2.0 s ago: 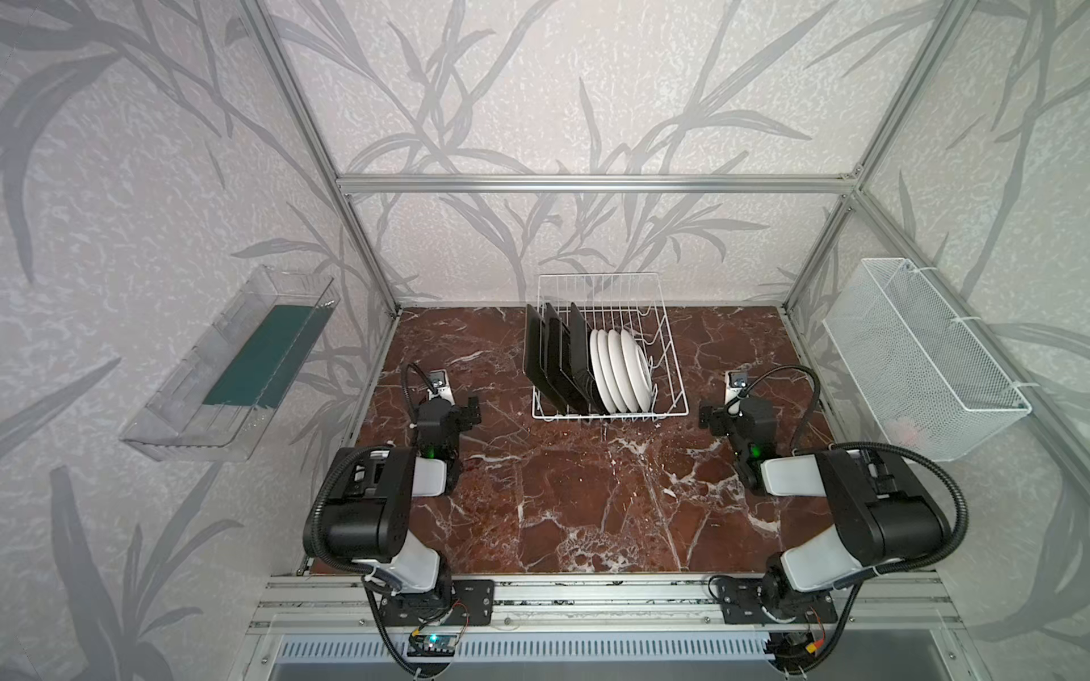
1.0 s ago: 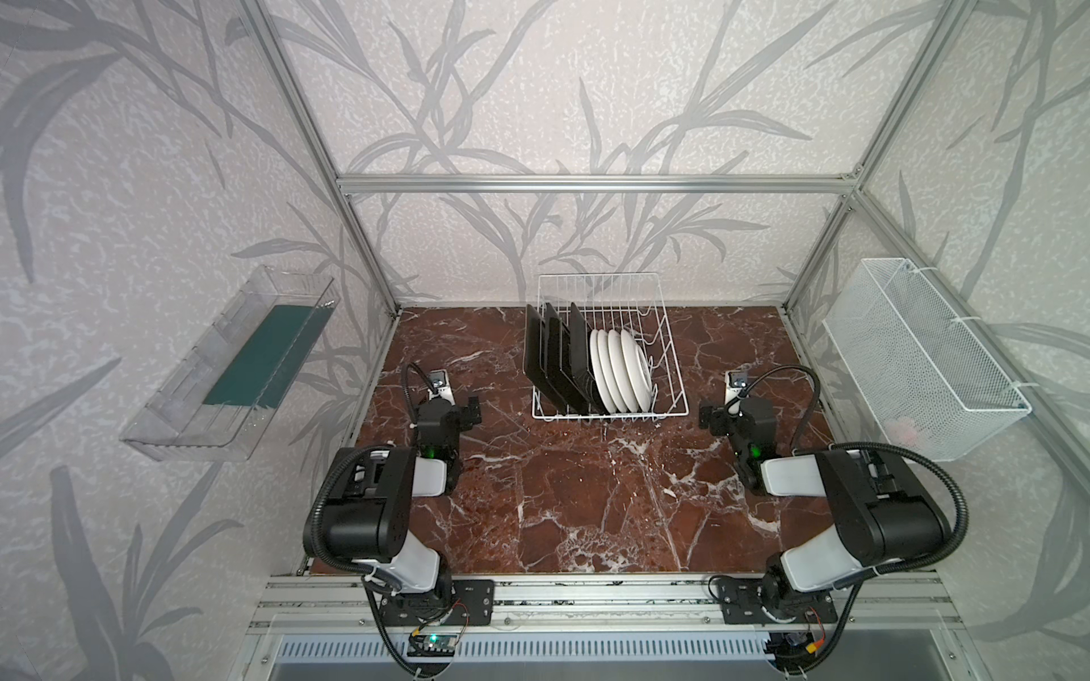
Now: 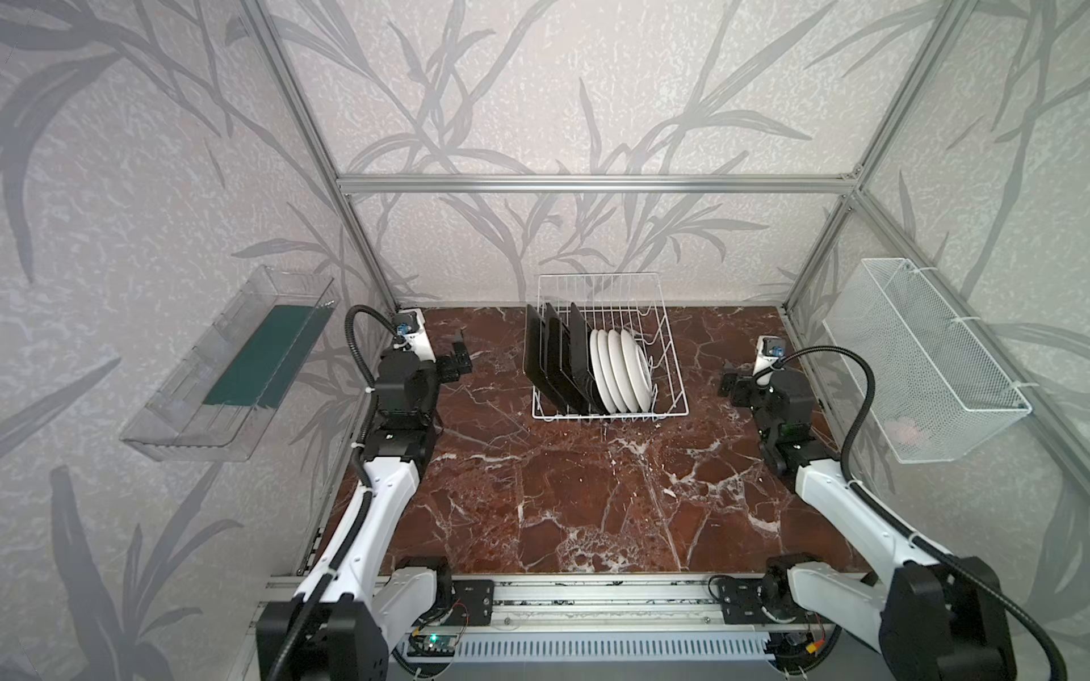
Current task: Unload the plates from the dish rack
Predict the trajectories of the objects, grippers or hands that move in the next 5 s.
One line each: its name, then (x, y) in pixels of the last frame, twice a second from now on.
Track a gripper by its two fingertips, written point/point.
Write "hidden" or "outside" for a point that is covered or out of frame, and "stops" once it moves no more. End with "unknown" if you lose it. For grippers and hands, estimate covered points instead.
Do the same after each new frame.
robot's left gripper: (411, 339)/(459, 333) (442, 335)/(487, 333) (485, 355)/(522, 357) (502, 354)/(528, 354) (518, 356)/(538, 354) (528, 357)/(546, 353) (533, 357)/(547, 354) (537, 357)/(547, 355) stops
robot's right gripper: (726, 363)/(774, 366) (704, 366)/(746, 359) (686, 376)/(720, 361) (682, 385)/(713, 370) (682, 386)/(713, 371) (684, 387)/(716, 374) stops

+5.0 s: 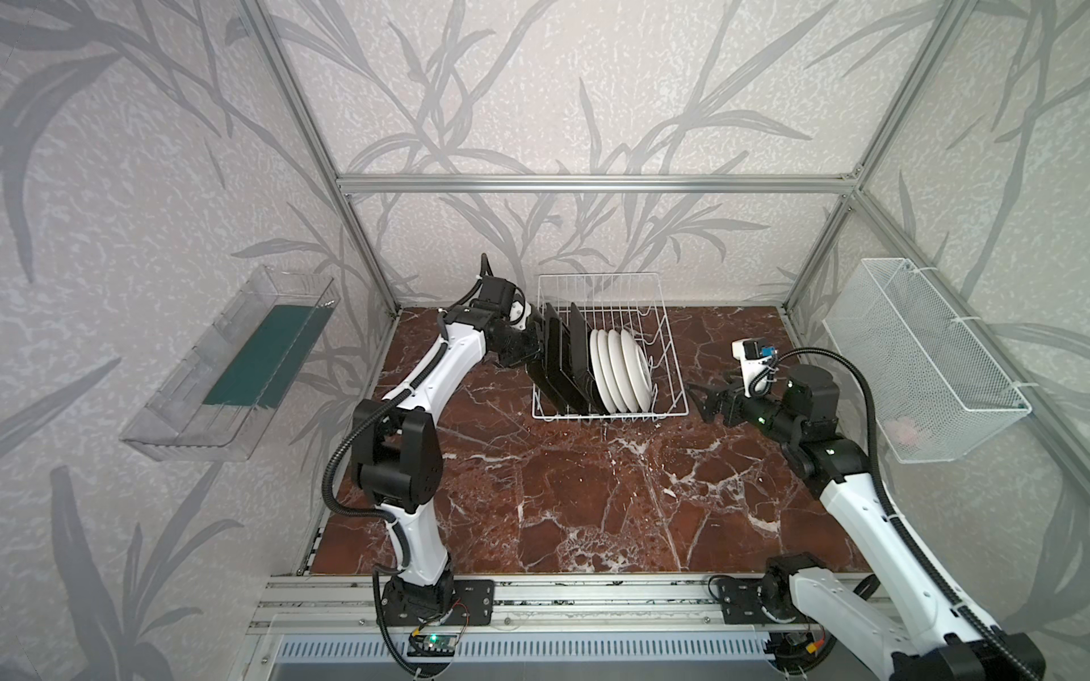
black square plate: (545, 359) (543, 358) (538, 351) (523, 328) (512, 300) (524, 296) (538, 293) (562, 302) (586, 312) (597, 314) (598, 312)
robot's left gripper: (543, 355)/(548, 353) (542, 355)/(546, 353) (537, 344)/(541, 342) (516, 327)/(521, 325) (511, 305)/(517, 303) (518, 311)/(524, 313) (527, 309)/(532, 313) (553, 327)/(556, 334) (572, 330)/(574, 336) stops
robot's right gripper: (688, 386)/(722, 374) (688, 386)/(723, 374) (689, 387)/(724, 375) (689, 387)/(724, 375) (689, 385)/(723, 375) (690, 368)/(723, 362) (681, 322)/(703, 335) (663, 290)/(680, 314) (637, 284)/(653, 312) (620, 301)/(633, 321) (618, 309)/(625, 320)

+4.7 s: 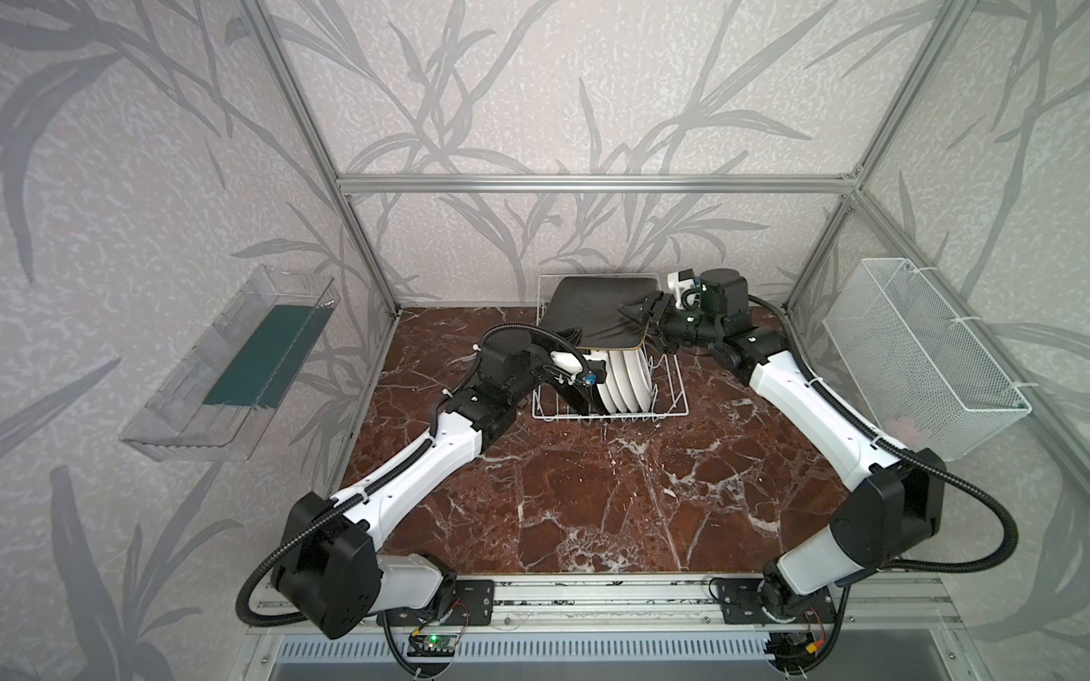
black square plate: (598, 313) (598, 311) (600, 310) (622, 302) (649, 297) (648, 298) (636, 301) (627, 303) (626, 303) (624, 303) (583, 293)
robot's left gripper: (580, 330)/(581, 336) (581, 332)/(581, 337) (581, 328)/(581, 333) (573, 299)/(587, 342) (552, 293)/(583, 338) (557, 301)/(586, 316) (589, 303)/(605, 305) (603, 315)/(610, 316) (603, 317)/(607, 318) (601, 318)/(605, 316) (566, 311)/(571, 308)
robot's right gripper: (618, 307)/(630, 326) (619, 311)/(623, 319) (624, 309)/(626, 314) (645, 305)/(647, 310) (681, 291)/(682, 296) (677, 298)/(677, 301) (660, 298)/(660, 300) (653, 298)/(653, 300) (652, 300)/(651, 302) (654, 297)/(656, 301) (672, 302)/(685, 303)

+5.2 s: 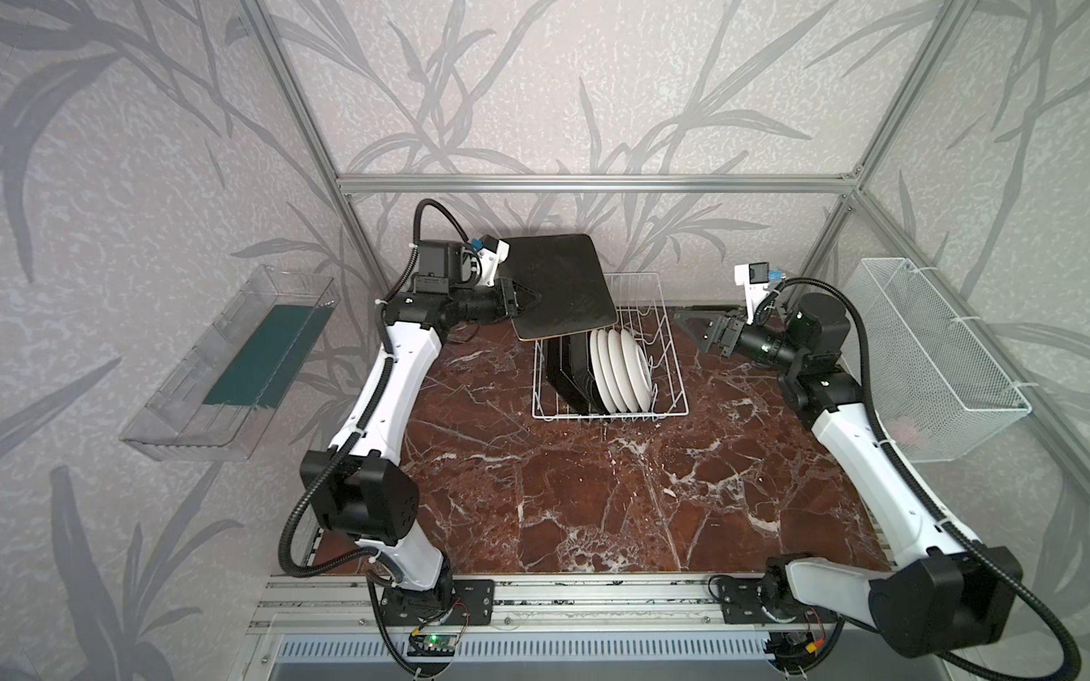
black square plate: (557, 286) (509, 297) (483, 314) (477, 332) (480, 346) (487, 354) (487, 358) (487, 358) (489, 358) (489, 363) (490, 369)
robot's left gripper: (537, 301)/(543, 298) (485, 307)/(494, 306) (456, 326)/(467, 327) (448, 342)/(458, 343) (464, 352)/(472, 352) (467, 355)/(475, 354) (467, 364)/(474, 364) (469, 361)/(475, 360) (470, 363)/(476, 361) (468, 371)/(477, 368) (457, 378)/(471, 375)
robot's right gripper: (675, 315)/(691, 309) (678, 342)/(699, 332) (677, 357)/(699, 346) (680, 368)/(703, 353) (678, 372)/(701, 359) (676, 373)/(697, 360) (671, 373)/(691, 363) stops

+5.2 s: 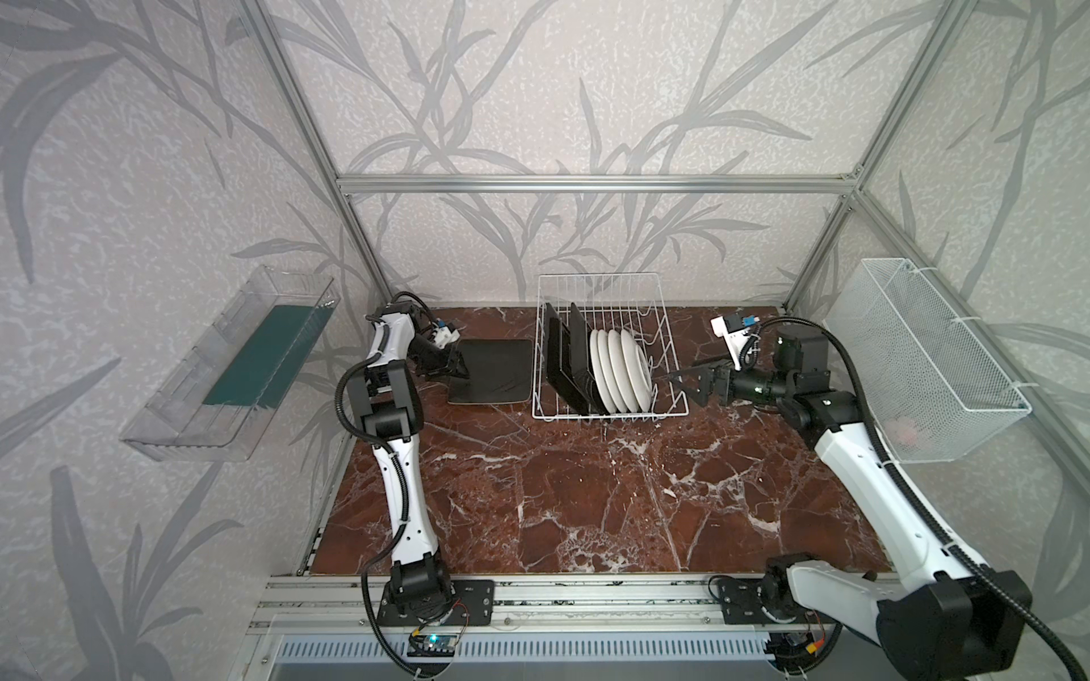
robot's left gripper: (454, 380)/(470, 377) (438, 376)/(470, 369) (459, 329)/(491, 320) (499, 318)/(534, 315) (518, 344)/(549, 340) (538, 355)/(562, 353) (547, 354)/(566, 353) (554, 353)/(568, 352) (560, 353)/(569, 351) stops
robot's right gripper: (670, 375)/(691, 365) (671, 376)/(694, 366) (678, 379)/(703, 366) (680, 388)/(706, 376) stops

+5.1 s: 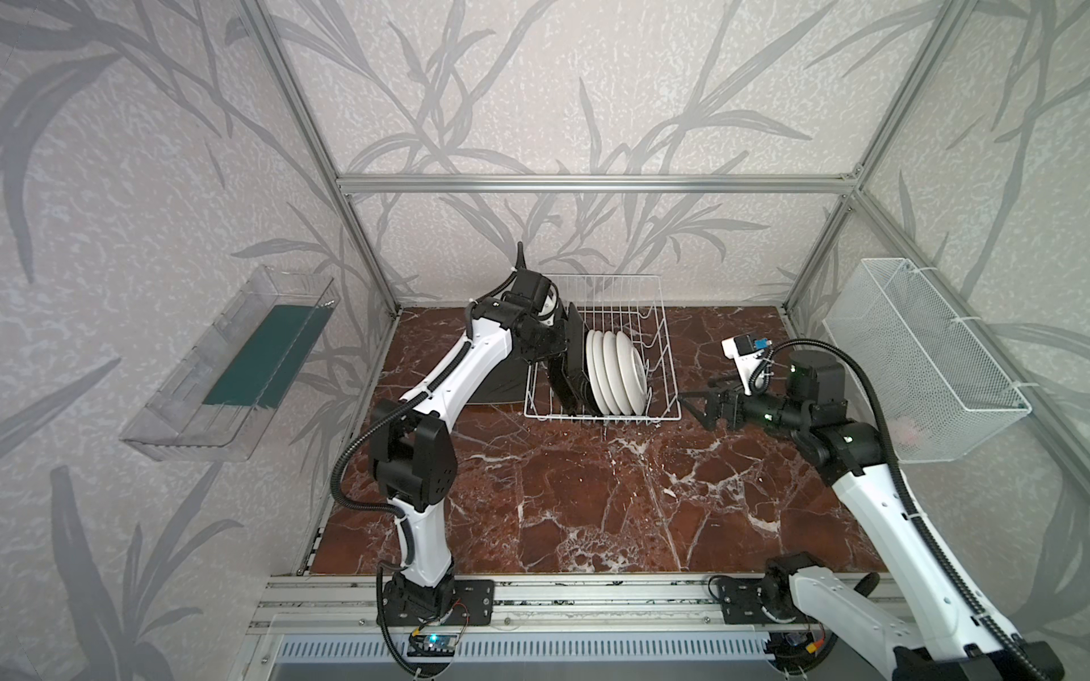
floral square plate with black underside: (560, 359) (562, 359) (562, 358) (560, 356) (556, 347) (551, 338) (546, 313) (548, 292) (576, 314) (594, 301) (599, 313)
robot's left gripper: (563, 351)/(568, 350) (566, 354)/(570, 352) (567, 355)/(571, 354) (564, 350)/(568, 348) (559, 340)/(564, 339) (553, 326)/(558, 324) (544, 309)/(549, 309) (542, 297)/(547, 299) (568, 324)/(572, 328) (582, 319)/(584, 325) (589, 333)/(590, 338)
robot's right gripper: (679, 396)/(707, 383) (680, 397)/(708, 383) (679, 396)/(707, 383) (678, 394)/(706, 382) (677, 391)/(706, 380) (679, 391)/(707, 379) (679, 390)/(707, 379) (677, 384)/(704, 379) (680, 353)/(704, 362) (680, 322)/(699, 343) (674, 299)/(686, 327)

